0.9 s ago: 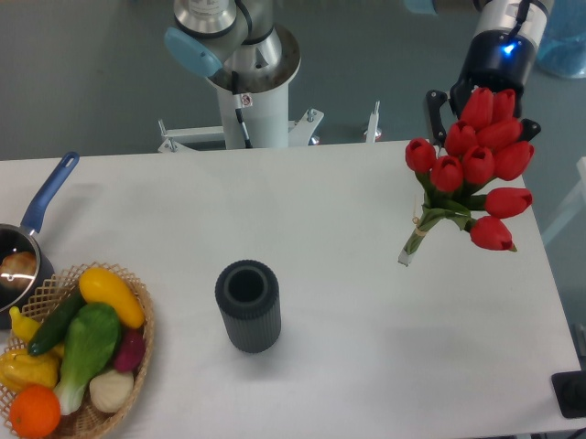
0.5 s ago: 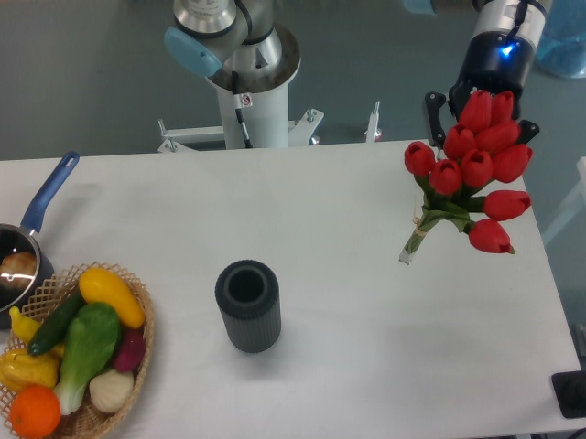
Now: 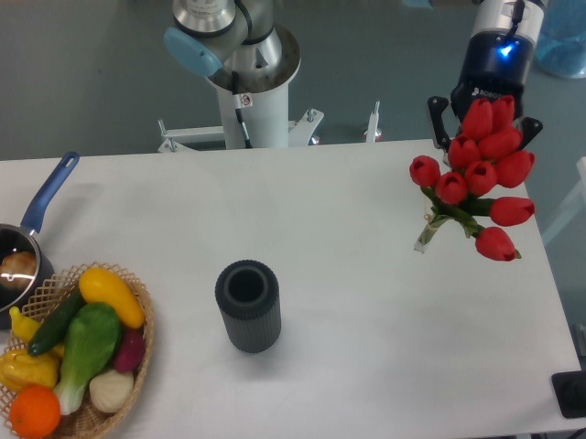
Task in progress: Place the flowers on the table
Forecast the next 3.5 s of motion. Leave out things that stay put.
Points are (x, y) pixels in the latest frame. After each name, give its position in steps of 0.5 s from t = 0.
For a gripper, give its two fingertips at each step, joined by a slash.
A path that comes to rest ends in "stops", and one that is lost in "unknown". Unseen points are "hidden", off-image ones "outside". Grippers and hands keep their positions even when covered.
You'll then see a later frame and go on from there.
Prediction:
red tulip bouquet: (476, 177) (480, 178) (464, 197) (410, 258) (364, 306) (362, 313) (363, 314) (357, 309)
gripper: (475, 193)/(449, 187) (485, 184)/(459, 180) (480, 176)/(453, 176) (423, 246)/(400, 242) (382, 288)/(364, 280) (382, 292)/(365, 284) (385, 296)/(366, 287) (427, 287)/(379, 270)

